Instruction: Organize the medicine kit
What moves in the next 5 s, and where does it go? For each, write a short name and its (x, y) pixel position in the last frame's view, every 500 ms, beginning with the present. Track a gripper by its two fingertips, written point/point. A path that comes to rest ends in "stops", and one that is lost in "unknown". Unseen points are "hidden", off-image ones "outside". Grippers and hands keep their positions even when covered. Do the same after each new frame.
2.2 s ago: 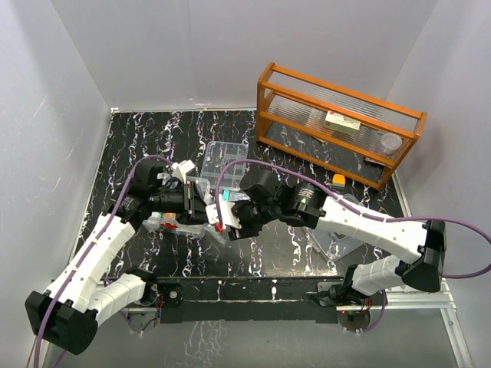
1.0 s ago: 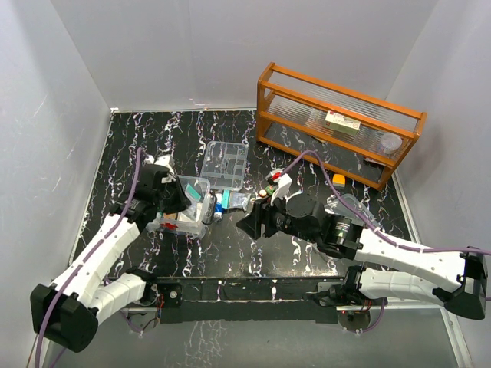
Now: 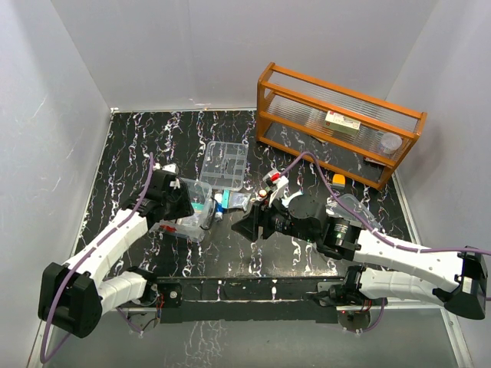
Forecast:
clear bag with teal header: (236, 200) (236, 200) (236, 200) (236, 200) (237, 202) (241, 206) (248, 203) (248, 191) (247, 189) (246, 190) (248, 196)
robot's left gripper: (180, 213)/(192, 211) (176, 205)/(190, 202) (160, 169)/(178, 167) (164, 176)/(182, 174) (168, 179)/(185, 175) (174, 179)/(190, 175) (199, 191)/(212, 186) (219, 195)/(229, 188) (241, 196)/(248, 193) (245, 195)/(247, 194) (247, 197)/(250, 197)
robot's right gripper: (232, 225)/(242, 218) (240, 216)/(254, 212) (242, 213)/(254, 210) (245, 198)/(256, 199) (244, 197)/(252, 198) (249, 205)/(255, 206) (260, 204)/(262, 205) (259, 196)/(261, 198) (257, 195)/(258, 197) (254, 196)/(257, 199) (255, 204)/(266, 201)

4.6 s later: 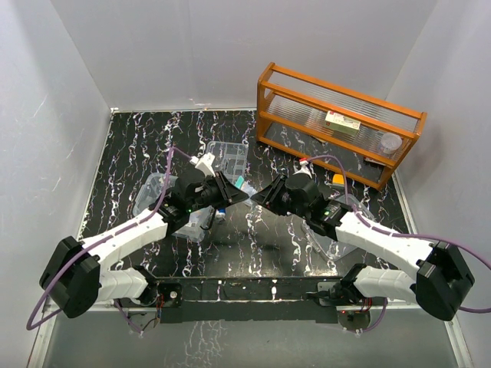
clear bag with teal header: (246, 190) (249, 198) (251, 206) (244, 199) (242, 196) (216, 199) (191, 201) (192, 205) (192, 209) stops
robot's left gripper: (245, 196)/(247, 195) (246, 202)/(249, 202) (247, 210)/(248, 212) (243, 212)/(246, 217) (242, 202)/(243, 204) (216, 188)/(219, 190) (181, 205)/(185, 206) (193, 212)/(196, 213) (190, 217)/(200, 218) (182, 211)/(189, 212) (186, 213)/(189, 213)
robot's right gripper: (252, 197)/(257, 201) (255, 209)/(265, 203) (251, 226)/(254, 219) (246, 220)/(246, 217) (242, 218)/(243, 216) (249, 224)/(257, 215) (251, 219)/(262, 212) (250, 217)/(262, 212) (248, 215)/(259, 211) stops

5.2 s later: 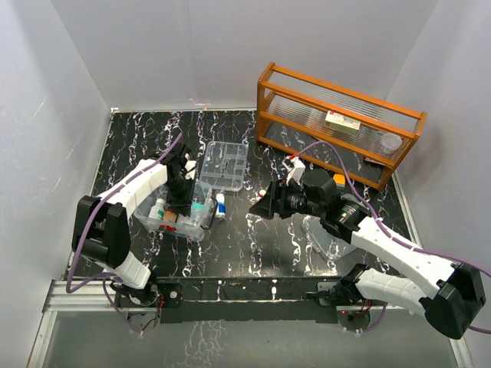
white and blue bandage roll: (220, 205) (220, 205) (220, 205) (220, 205) (220, 204) (239, 205) (229, 205) (219, 211) (213, 213) (198, 206) (184, 197)
robot's left gripper: (185, 215)/(189, 215) (182, 189)/(193, 189) (171, 194)/(186, 195) (168, 197)/(184, 196) (170, 194)/(187, 193) (186, 194)/(200, 191) (211, 204)/(221, 200) (216, 208)/(220, 205) (216, 207)/(219, 204) (208, 204)/(212, 202) (163, 187)/(167, 182)
robot's right gripper: (250, 208)/(262, 206) (251, 208)/(264, 210) (241, 213)/(255, 216) (219, 213)/(230, 214) (219, 213)/(222, 213) (238, 216)/(239, 216) (232, 221)/(233, 219) (225, 224)/(226, 223) (224, 227)/(224, 226) (223, 224)/(229, 215) (235, 204)/(245, 197)

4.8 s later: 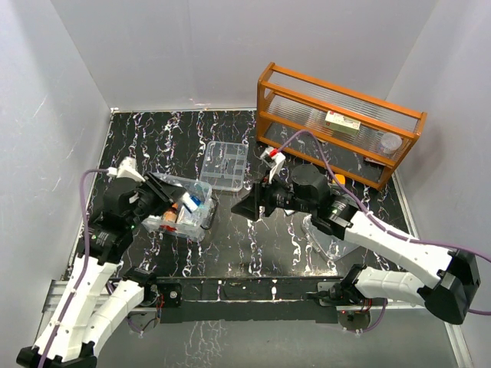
white and blue bandage roll: (189, 201) (173, 191) (176, 189) (177, 191) (175, 194) (174, 197) stops
clear divider tray: (224, 165) (224, 165) (224, 165) (224, 165) (224, 165) (224, 165) (224, 165) (224, 165) (224, 165) (224, 165) (233, 178)
robot's left gripper: (179, 192)/(184, 188) (156, 184)/(160, 178) (169, 183)/(173, 178) (169, 186)/(175, 180) (163, 190)/(170, 184) (168, 190)/(171, 188) (169, 189)/(173, 187) (166, 191)/(174, 187) (153, 205)/(165, 201) stops
robot's right gripper: (231, 208)/(241, 200) (240, 207)/(252, 202) (244, 213)/(256, 210) (246, 214)/(258, 211) (246, 214)/(257, 211) (246, 211)/(258, 209) (280, 204)/(298, 206) (278, 199)/(297, 199) (230, 179)/(249, 178) (231, 181)/(244, 180) (244, 193)/(253, 191)

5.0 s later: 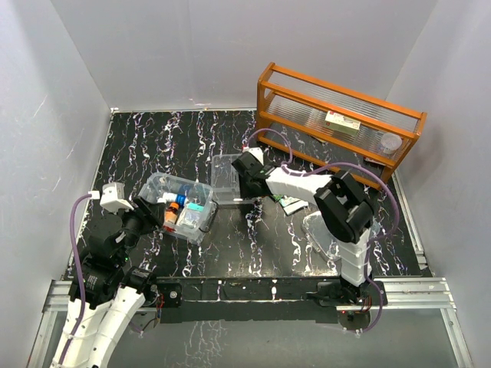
clear divider tray: (233, 179) (237, 199) (239, 208) stops
small green box: (274, 192) (274, 192) hidden hidden (276, 192) (277, 192) (278, 191) (269, 189) (238, 200) (227, 203) (225, 205)
robot's right gripper: (246, 195)/(256, 194) (253, 221)/(264, 219) (253, 209)/(272, 206) (272, 192)/(288, 186) (271, 197)/(284, 190) (271, 195)/(281, 190) (271, 190)/(279, 188) (270, 181)/(279, 181) (230, 197)/(239, 197) (220, 199)/(229, 199) (222, 203)/(232, 203)

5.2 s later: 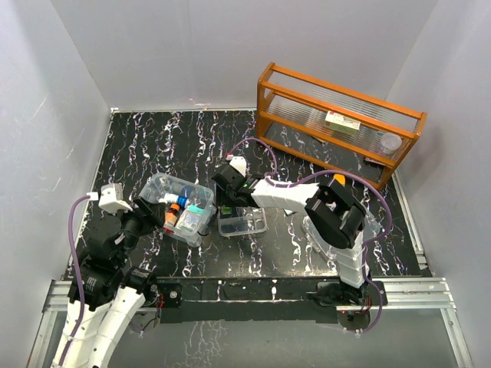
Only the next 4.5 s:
robot's right gripper: (220, 201)/(233, 202) (236, 187)/(247, 187) (273, 187)/(284, 188) (267, 200)/(278, 199) (262, 194)/(272, 192) (265, 193)/(272, 192) (266, 190)/(273, 190) (254, 200)/(260, 199) (255, 206)/(261, 204) (255, 207)/(262, 205)

